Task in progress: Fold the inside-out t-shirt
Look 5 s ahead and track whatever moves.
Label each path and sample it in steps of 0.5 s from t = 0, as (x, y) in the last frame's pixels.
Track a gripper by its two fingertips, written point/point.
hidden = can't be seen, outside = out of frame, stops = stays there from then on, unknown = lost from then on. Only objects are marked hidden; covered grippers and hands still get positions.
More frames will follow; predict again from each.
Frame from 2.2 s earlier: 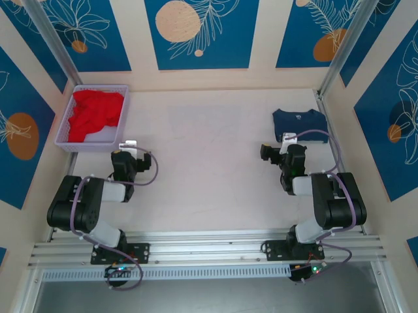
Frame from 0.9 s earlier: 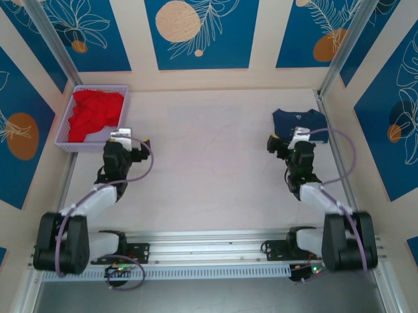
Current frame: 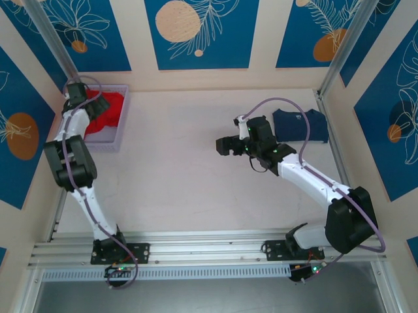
red t-shirt: (95, 113) (95, 113) (93, 98) (89, 74) (124, 70) (180, 108) (195, 127) (199, 128) (201, 128) (199, 135) (195, 147)
folded navy t-shirt: (300, 126) (300, 126) (300, 126) (300, 126) (302, 126) (307, 125) (310, 124) stops
robot's left gripper: (87, 119)/(104, 105) (101, 119)/(115, 109) (110, 114)/(110, 114) (77, 66)/(78, 65) (118, 58)/(119, 58) (166, 99)/(166, 99) (184, 117)/(185, 116) (191, 120)/(192, 120) (193, 120)/(194, 120) (181, 115)/(185, 114) (156, 152)/(176, 152)
robot's right gripper: (219, 142)/(238, 138) (216, 142)/(235, 137) (229, 137)/(249, 136) (249, 124)/(264, 128) (260, 123)/(273, 130) (273, 125)/(285, 133) (274, 121)/(286, 129) (232, 132)/(245, 133) (218, 157)/(228, 153) (222, 150)/(223, 150) (229, 137)/(229, 138)

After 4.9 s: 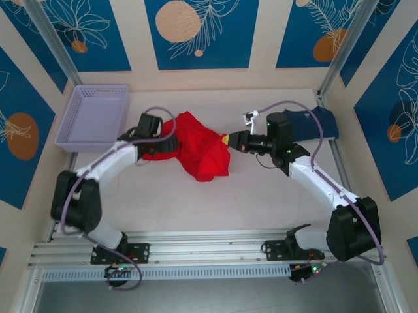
red t-shirt: (194, 147) (197, 148) (199, 148) (200, 147) (205, 130) (208, 110) (198, 119) (187, 133) (183, 127) (179, 136) (176, 154)
robot's left gripper: (154, 145)/(174, 143) (196, 163)/(211, 169) (169, 152)/(186, 155) (148, 161)/(160, 160) (149, 128)/(149, 128) (95, 74)/(95, 74) (74, 70)/(74, 70) (100, 50)/(100, 50) (91, 40)/(91, 40) (78, 28)/(78, 28) (146, 69)/(163, 70)
robot's right gripper: (224, 139)/(224, 140) (234, 142)/(234, 142) (240, 140)/(240, 140) (241, 140)/(241, 140) (267, 109)/(267, 109) (308, 78)/(309, 78) (305, 86)/(306, 86) (262, 88)/(262, 88) (266, 94)/(266, 94) (265, 111)/(265, 111) (249, 125)/(254, 127)

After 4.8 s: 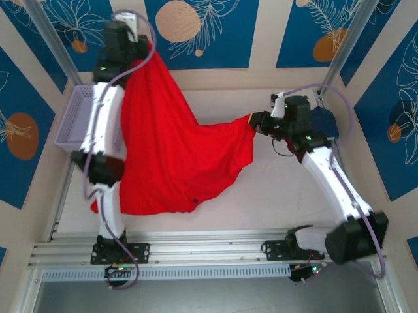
red t-shirt: (170, 152) (184, 158) (187, 159) (187, 159) (194, 144) (204, 135) (191, 124) (213, 115) (221, 143) (222, 140) (223, 137)
robot's left gripper: (134, 38)/(141, 38) (142, 107)/(160, 104) (156, 195)/(173, 195) (158, 205)/(168, 205) (160, 180)/(160, 180) (129, 91)/(129, 91) (90, 64)/(90, 64) (129, 54)/(129, 54) (174, 86)/(189, 88) (158, 141)/(173, 140) (158, 161)/(173, 160)
robot's right gripper: (251, 118)/(251, 118) (250, 139)/(262, 144) (237, 180)/(248, 183) (235, 177)/(240, 179) (242, 153)/(242, 153) (275, 97)/(275, 97) (305, 93)/(306, 92) (291, 55)/(291, 55) (255, 79)/(265, 80) (240, 170)/(251, 171) (245, 181)/(246, 181)

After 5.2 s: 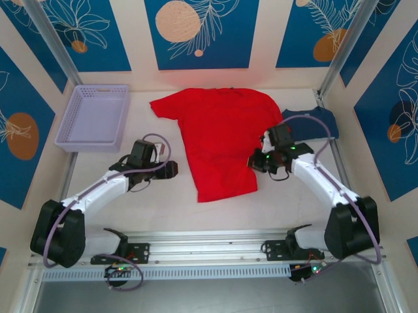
robot's left gripper: (162, 169)/(176, 169) (193, 177)/(205, 185) (228, 178)/(240, 192) (231, 173)/(239, 180) (225, 168)/(225, 168) (208, 150)/(208, 150) (206, 145)/(206, 145) (205, 148)/(205, 148) stops
robot's right gripper: (249, 165)/(250, 165) (242, 138)/(243, 138) (243, 134)/(243, 134) (245, 131)/(245, 132) (248, 133)/(248, 134) (254, 139)/(258, 146) (229, 177)/(238, 174) (213, 198)/(222, 192) (223, 180)/(223, 180) (208, 191)/(220, 183) (208, 186)/(215, 181)

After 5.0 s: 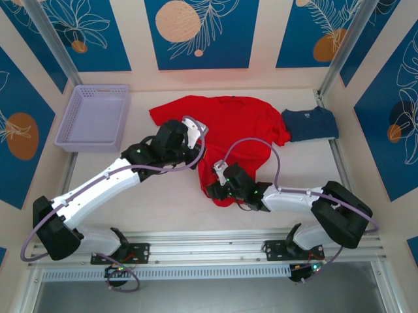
robot's left gripper: (203, 149)/(203, 149) (206, 155)/(206, 155) (226, 161)/(226, 161) (225, 155)/(225, 155) (222, 155)/(222, 155) (220, 151)/(220, 151) (224, 145)/(224, 145) (229, 131)/(229, 131) (227, 133)/(227, 133) (213, 130)/(213, 130) (220, 135)/(220, 135)
robot's right gripper: (208, 186)/(215, 181) (245, 165)/(245, 165) (264, 160)/(274, 162) (230, 184)/(238, 179) (221, 182)/(223, 181) (223, 174)/(225, 173) (219, 156)/(221, 155) (217, 148)/(224, 145) (220, 139)/(230, 137) (221, 144)/(232, 139) (216, 133)/(228, 128)

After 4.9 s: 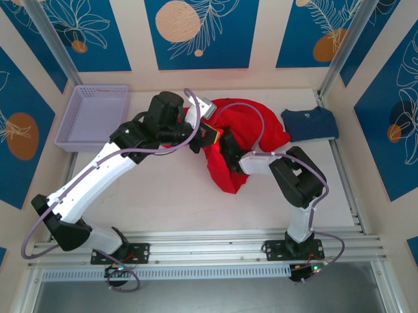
red t-shirt: (229, 133) (216, 138) (206, 143) (203, 149) (207, 153) (211, 152) (214, 148) (217, 144) (218, 150) (218, 157) (215, 154)
robot's left gripper: (219, 135)/(219, 135) (224, 134)/(224, 134) (217, 122)/(217, 122) (198, 120)/(198, 120) (174, 129)/(174, 129) (182, 148)/(182, 148) (177, 158)/(177, 158) (167, 167)/(178, 167) (188, 142)/(202, 143) (205, 132)/(205, 132) (155, 149)/(161, 145)
robot's right gripper: (215, 135)/(227, 130) (215, 132)/(229, 127) (217, 144)/(232, 139) (221, 144)/(222, 144) (216, 145)/(217, 145) (214, 130)/(214, 130) (222, 111)/(222, 111) (223, 102)/(223, 101) (224, 119)/(224, 119) (227, 117)/(227, 117) (235, 112)/(235, 112)

